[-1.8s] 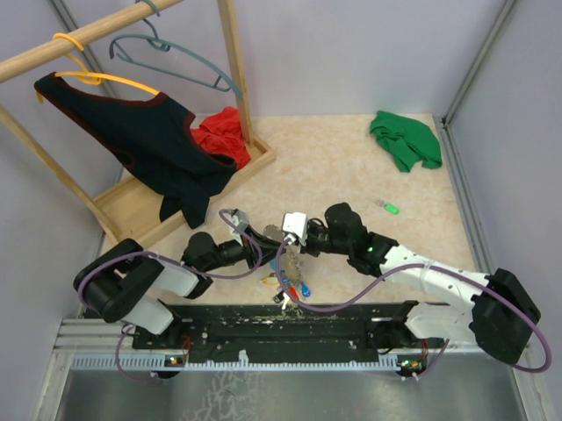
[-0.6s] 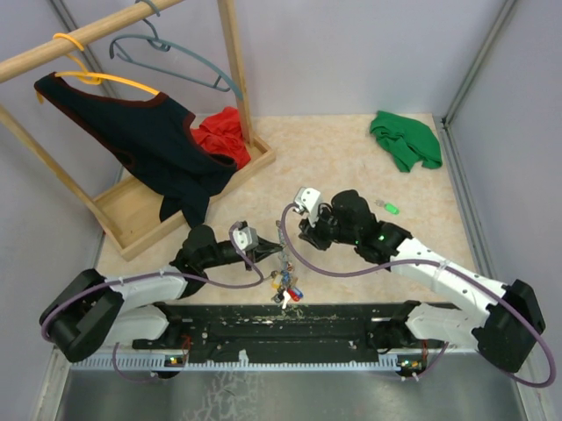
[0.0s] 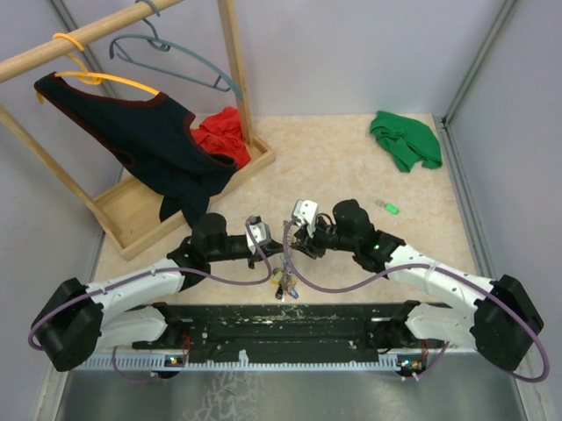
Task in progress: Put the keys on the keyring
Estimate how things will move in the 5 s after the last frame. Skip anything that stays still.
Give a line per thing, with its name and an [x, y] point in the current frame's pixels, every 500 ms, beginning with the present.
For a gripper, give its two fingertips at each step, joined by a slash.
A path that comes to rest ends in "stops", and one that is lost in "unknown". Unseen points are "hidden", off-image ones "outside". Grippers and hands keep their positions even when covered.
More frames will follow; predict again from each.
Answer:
robot's left gripper: [286, 249]/[286, 249] [283, 243]/[283, 243] [282, 239]/[282, 239] [283, 240]/[283, 240] [284, 244]/[284, 244] [284, 244]/[284, 244] [272, 242]/[275, 249] [278, 239]/[280, 246] [282, 245]/[282, 246] stops
robot's right gripper: [291, 244]/[294, 234] [304, 237]/[309, 231] [288, 248]/[289, 241] [287, 242]/[288, 236] [286, 246]/[287, 240] [285, 243]/[285, 242] [285, 243]/[285, 242] [284, 242]/[284, 242] [284, 243]/[284, 242] [286, 245]/[287, 238] [294, 236]/[297, 227]

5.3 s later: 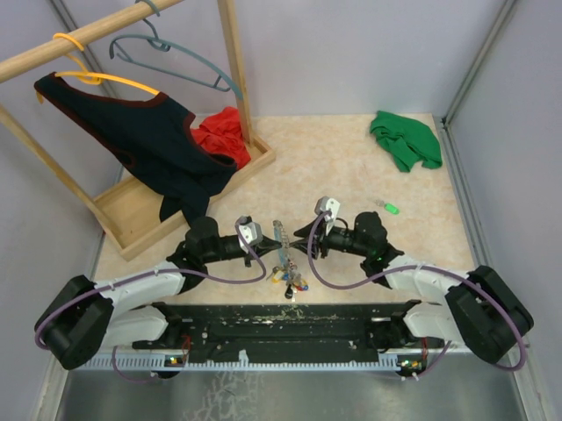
robot's right gripper: [290, 242]/[294, 232] [295, 243]/[299, 234] [293, 251]/[294, 241] [290, 245]/[291, 243] [299, 237]/[301, 234] [294, 251]/[294, 248] [290, 255]/[290, 253] [288, 250]/[288, 248] [289, 247]/[290, 243] [286, 248]/[287, 243] [283, 247]/[283, 246]

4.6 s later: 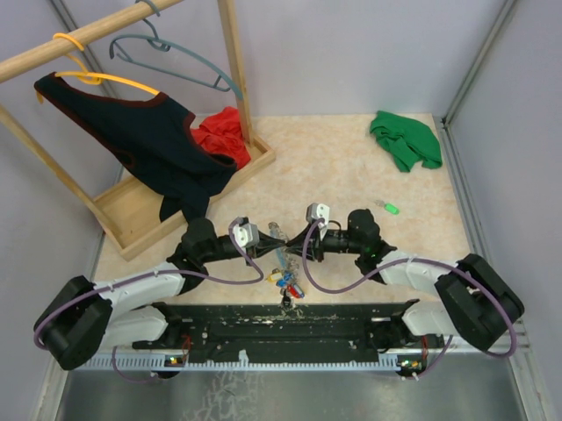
robot's right gripper: [285, 249]/[285, 244] [283, 247]/[283, 246] [284, 245]/[285, 244] [285, 245]/[285, 244] [286, 247]/[287, 245] [293, 234]/[297, 225] [291, 241]/[296, 231] [293, 242]/[298, 233] [294, 247]/[297, 236] [293, 243]/[293, 241] [296, 245]/[298, 242]

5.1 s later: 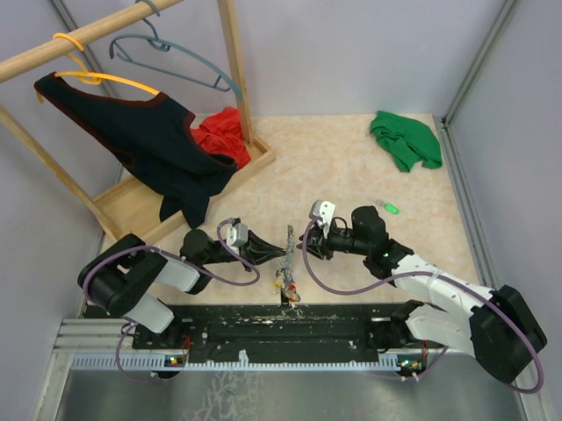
robot's right gripper: [297, 244]/[299, 238] [293, 248]/[295, 239] [289, 249]/[290, 244] [285, 243]/[286, 240] [285, 240]/[285, 239] [295, 238]/[297, 233] [292, 251]/[293, 246] [286, 248]/[286, 243] [287, 246]/[288, 241] [285, 250]/[286, 246] [285, 247]/[285, 246]

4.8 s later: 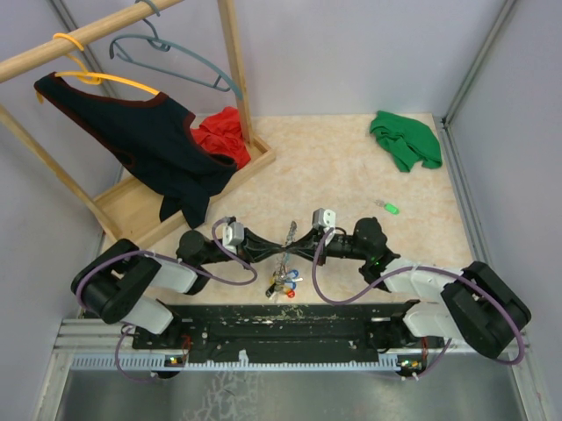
robot's right gripper: [285, 248]/[285, 247] [287, 242]/[288, 241] [292, 248]/[292, 247] [291, 248]/[291, 247] [291, 246]/[291, 245] [290, 245]/[290, 244] [289, 244]/[289, 243] [289, 245]/[290, 242] [292, 237]/[295, 228] [290, 241]/[293, 232] [288, 231]/[296, 220]

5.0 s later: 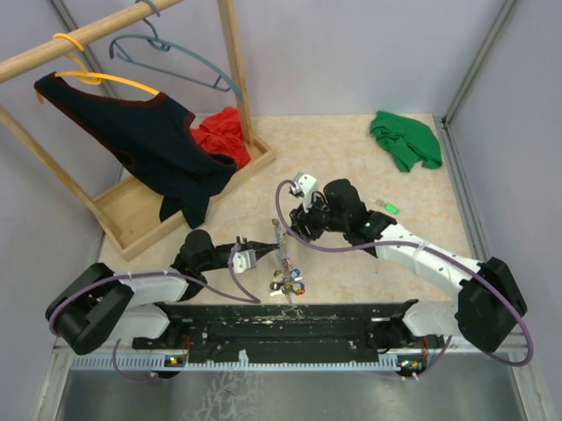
key with green tag: [388, 207] hidden [388, 207] [388, 208] [361, 216] [342, 222] [342, 222] [342, 223] [343, 223] [354, 225] [358, 233]
robot's right gripper: [288, 231]/[296, 220] [305, 225]/[322, 215] [355, 201]/[374, 199] [374, 201]/[392, 202] [356, 215]/[367, 215] [344, 221]/[352, 219] [345, 215]/[352, 215] [347, 220]/[354, 220] [348, 220]/[350, 220] [360, 221]/[360, 220] [361, 229]/[362, 229]

